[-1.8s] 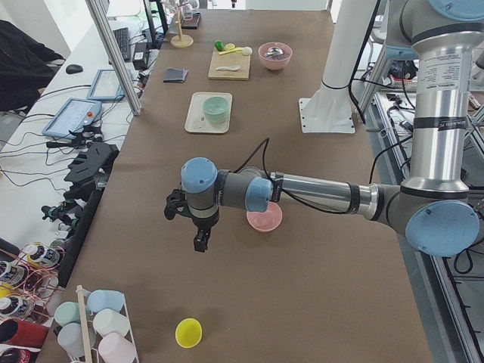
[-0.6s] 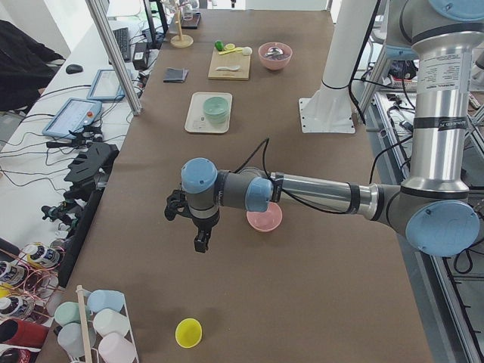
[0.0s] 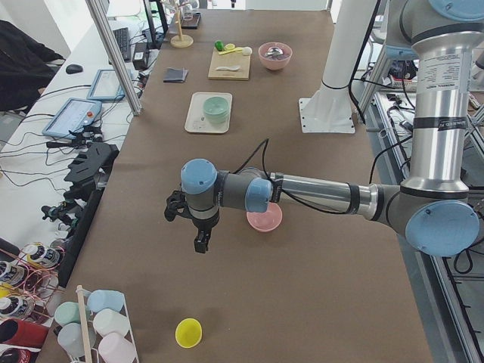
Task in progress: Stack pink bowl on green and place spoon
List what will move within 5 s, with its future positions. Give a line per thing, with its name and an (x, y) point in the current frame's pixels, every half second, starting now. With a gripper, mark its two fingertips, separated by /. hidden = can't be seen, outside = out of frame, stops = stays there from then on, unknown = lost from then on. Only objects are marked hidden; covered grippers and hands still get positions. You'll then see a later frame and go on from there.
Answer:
left gripper: (199, 252)/(203, 253) (196, 249)/(200, 251) (194, 246)/(198, 248) (191, 245)/(195, 246) (200, 244)/(203, 245) (224, 244)/(226, 241) (249, 244)/(249, 238) (256, 243)/(257, 235) (260, 242)/(261, 233) (259, 239)/(260, 231) (250, 224)/(252, 217)

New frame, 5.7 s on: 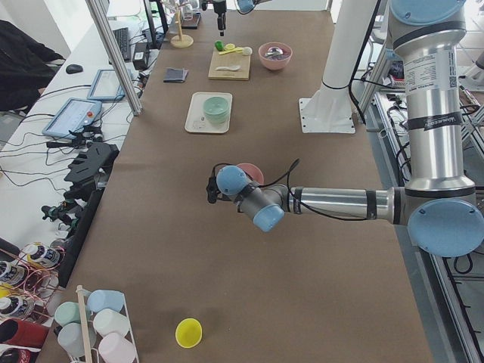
small pink bowl: (247, 177) (233, 140) (219, 103) (212, 84) (213, 85) (214, 89) (215, 92) (216, 94) hidden hidden hidden
white spoon: (228, 68) (228, 68) (228, 68) (228, 68) (227, 66) (223, 61) (219, 56) (216, 53) stops
left gripper: (239, 204)/(240, 200) (224, 164)/(226, 160) (210, 124)/(212, 121) (203, 104)/(206, 101) (204, 103)/(207, 101) (206, 102)/(209, 101) (208, 102)/(211, 101) (209, 104)/(213, 102) (209, 109)/(213, 107) stops
right gripper: (222, 36)/(222, 33) (221, 50)/(221, 47) (220, 64)/(220, 61) (221, 71)/(221, 68) (220, 69)/(220, 66) (216, 63)/(216, 60) (212, 57)/(212, 54) (209, 54)/(209, 51) stops

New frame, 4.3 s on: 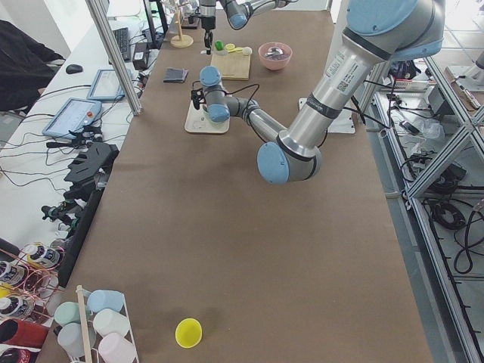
white spoon: (216, 52) (216, 52) (215, 51) (214, 50) (213, 64) (212, 79) (211, 89) (210, 95) (208, 100) stops
left gripper: (209, 111)/(213, 109) (209, 111)/(213, 109) (208, 111)/(211, 108) (206, 110)/(210, 107) (201, 132)/(204, 128) (196, 154)/(199, 151) (192, 171)/(195, 168) (188, 181)/(191, 180) (184, 192)/(187, 191) (181, 208)/(185, 208) (180, 229)/(184, 229)
right gripper: (209, 54)/(209, 51) (208, 54)/(208, 51) (207, 53)/(207, 50) (206, 51)/(206, 48) (205, 66)/(205, 63) (203, 80)/(204, 77) (203, 84)/(204, 81) (204, 77)/(205, 74) (205, 69)/(206, 66) (211, 52)/(211, 49) (218, 33)/(219, 30)

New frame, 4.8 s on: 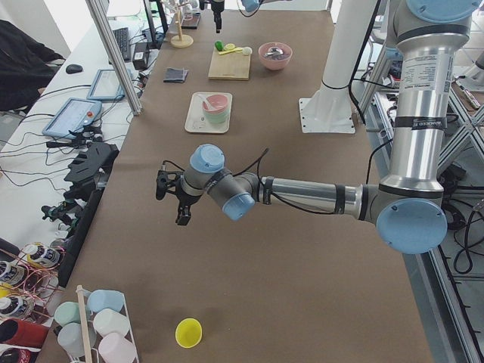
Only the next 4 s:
left gripper: (180, 225)/(184, 225) (181, 239)/(185, 239) (183, 253)/(186, 253) (200, 277)/(203, 277) (200, 279)/(203, 279) stops

